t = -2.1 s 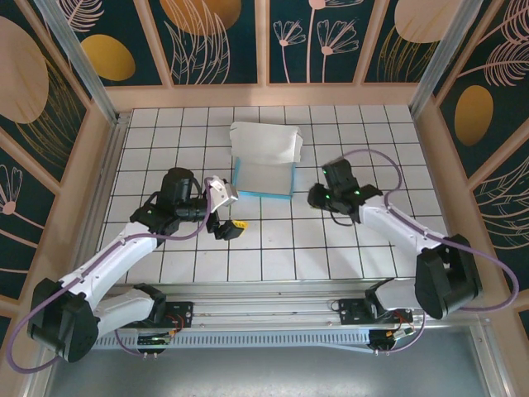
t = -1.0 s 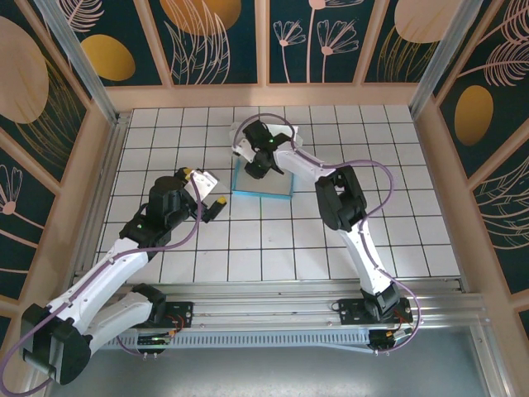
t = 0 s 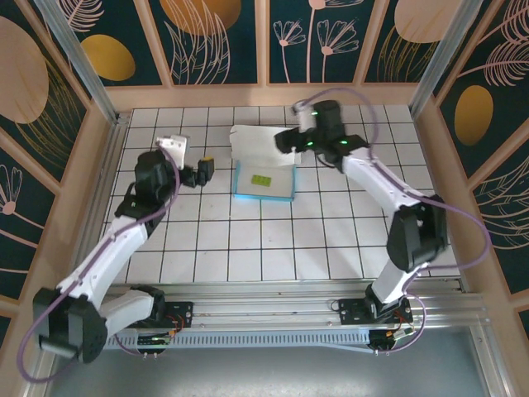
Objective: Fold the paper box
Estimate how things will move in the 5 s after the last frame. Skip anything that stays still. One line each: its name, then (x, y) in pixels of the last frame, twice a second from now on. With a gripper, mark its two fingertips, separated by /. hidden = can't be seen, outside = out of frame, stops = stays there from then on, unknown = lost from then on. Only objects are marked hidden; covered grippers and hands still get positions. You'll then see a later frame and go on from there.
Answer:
robot's left gripper: (179, 151)/(209, 158) (206, 120)/(227, 121) (217, 125)/(235, 128) (221, 131)/(237, 134) (230, 137)/(239, 139) (231, 140)/(240, 141) (228, 140)/(239, 142) (229, 138)/(237, 139) (234, 143)/(241, 142) (233, 149)/(240, 149) (234, 156)/(240, 155)
robot's right gripper: (278, 139)/(299, 131) (298, 130)/(316, 136) (291, 137)/(301, 140) (292, 140)/(302, 142) (292, 141)/(301, 144) (292, 142)/(300, 145) (293, 144)/(300, 146) (293, 143)/(299, 145) (290, 145)/(295, 147) (289, 151)/(294, 153) (289, 157)/(294, 159)

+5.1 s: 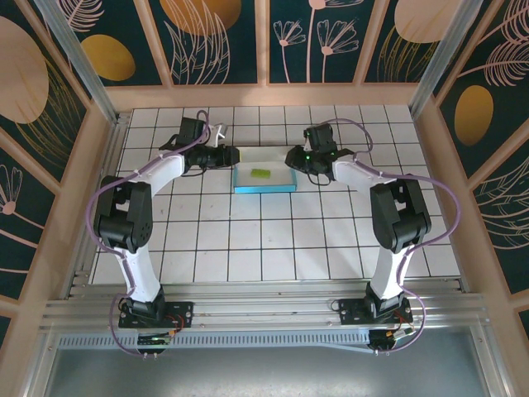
blue paper box with white interior: (264, 170) (266, 175) (266, 175) (266, 175) (266, 176) (266, 178) stops
robot's left gripper: (234, 159)/(241, 158) (235, 171)/(241, 170) (227, 164)/(234, 162) (217, 140)/(223, 133) (224, 157)/(231, 149) (232, 160)/(238, 152) (234, 170)/(238, 164) (229, 170)/(235, 163) (230, 170)/(238, 162) (235, 171)/(240, 167) (233, 179)/(238, 174)
robot's right gripper: (288, 161)/(293, 163) (288, 174)/(294, 177) (293, 163)/(302, 167) (305, 119)/(314, 126) (295, 144)/(303, 152) (289, 152)/(297, 159) (289, 166)/(295, 172) (292, 158)/(300, 165) (294, 160)/(301, 167) (290, 165)/(295, 169) (290, 172)/(295, 177)

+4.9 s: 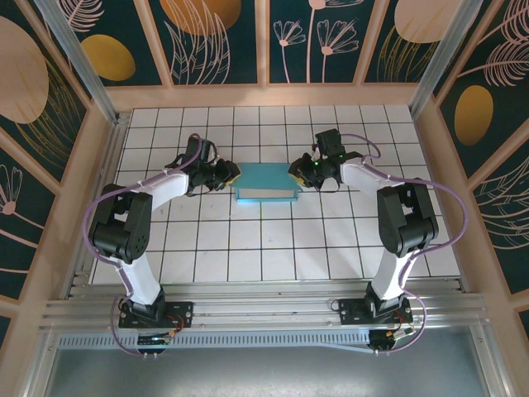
robot's left gripper: (234, 178)/(239, 174) (229, 180)/(235, 176) (235, 180)/(240, 177) (236, 184)/(240, 181) (230, 181)/(235, 178) (234, 186)/(236, 184) (234, 190)/(237, 189) (229, 185)/(234, 182) (229, 193)/(236, 189) stops
robot's right gripper: (290, 174)/(295, 178) (296, 166)/(304, 173) (292, 175)/(297, 180) (292, 182)/(296, 186) (295, 179)/(300, 184) (290, 184)/(295, 187) (291, 188)/(296, 191) (294, 174)/(303, 178) (290, 187)/(296, 190) stops

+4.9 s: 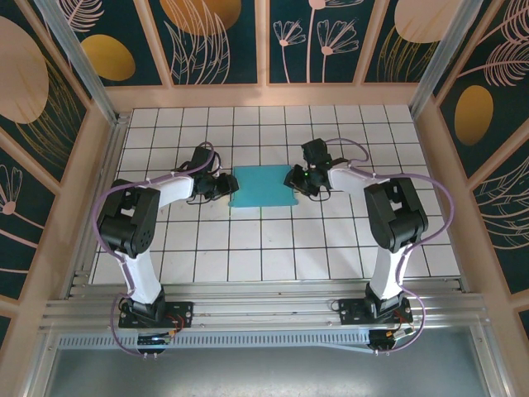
blue paper box with white interior: (263, 186) (260, 184) (261, 185) (263, 181) (264, 179) (264, 175) (264, 172) (263, 170) (263, 165) (266, 160) (268, 165)
robot's left gripper: (228, 192)/(236, 188) (228, 189)/(236, 185) (220, 174)/(228, 169) (228, 184)/(237, 179) (239, 184)/(245, 177) (245, 177)/(248, 172) (243, 173)/(246, 168) (243, 173)/(246, 167) (243, 170)/(245, 165) (242, 165)/(245, 158) (184, 122)/(197, 117)
robot's right gripper: (287, 184)/(295, 188) (289, 186)/(293, 188) (291, 186)/(293, 188) (294, 185)/(296, 187) (294, 185)/(296, 187) (300, 183)/(307, 189) (270, 179)/(288, 161) (263, 199)/(272, 174) (266, 179)/(271, 167) (268, 175)/(272, 168) (272, 170)/(275, 162)

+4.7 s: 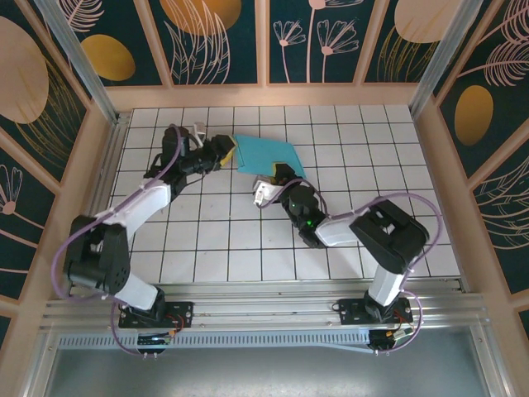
blue paper box with white interior: (268, 157) (269, 170) (270, 182) (270, 192) (267, 193) stops
robot's left gripper: (231, 152)/(235, 143) (162, 129)/(190, 135) (192, 167)/(213, 196) (198, 179)/(214, 210) (191, 174)/(214, 196) (196, 162)/(218, 173) (207, 171)/(227, 178) (209, 175)/(228, 183) (210, 176)/(229, 184) (212, 177)/(230, 183) (219, 182)/(231, 186)
robot's right gripper: (271, 170)/(275, 164) (272, 162)/(274, 152) (280, 184)/(281, 175) (270, 195)/(270, 186) (265, 199)/(264, 185) (279, 167)/(291, 153) (299, 169)/(309, 170) (297, 177)/(305, 178) (296, 180)/(302, 181) stops

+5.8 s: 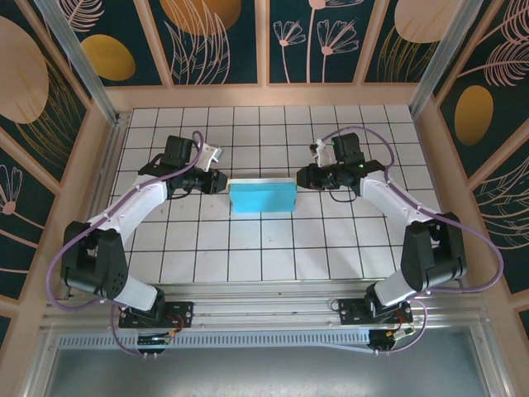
robot's left gripper: (224, 181)/(227, 182) (227, 179)/(228, 179) (228, 181)/(230, 181) (229, 181)/(230, 181) (230, 181)/(231, 181) (230, 183)/(231, 183) (228, 189)/(233, 188) (225, 185)/(234, 185) (215, 177)/(226, 171) (223, 187)/(235, 178) (230, 188)/(236, 183)
robot's right gripper: (295, 181)/(298, 181) (294, 180)/(297, 181) (294, 180)/(297, 180) (294, 180)/(297, 180) (295, 179)/(297, 180) (296, 181)/(299, 182) (296, 185)/(301, 186) (294, 176)/(303, 178) (301, 165)/(310, 171) (297, 173)/(304, 179) (299, 181)/(303, 184)

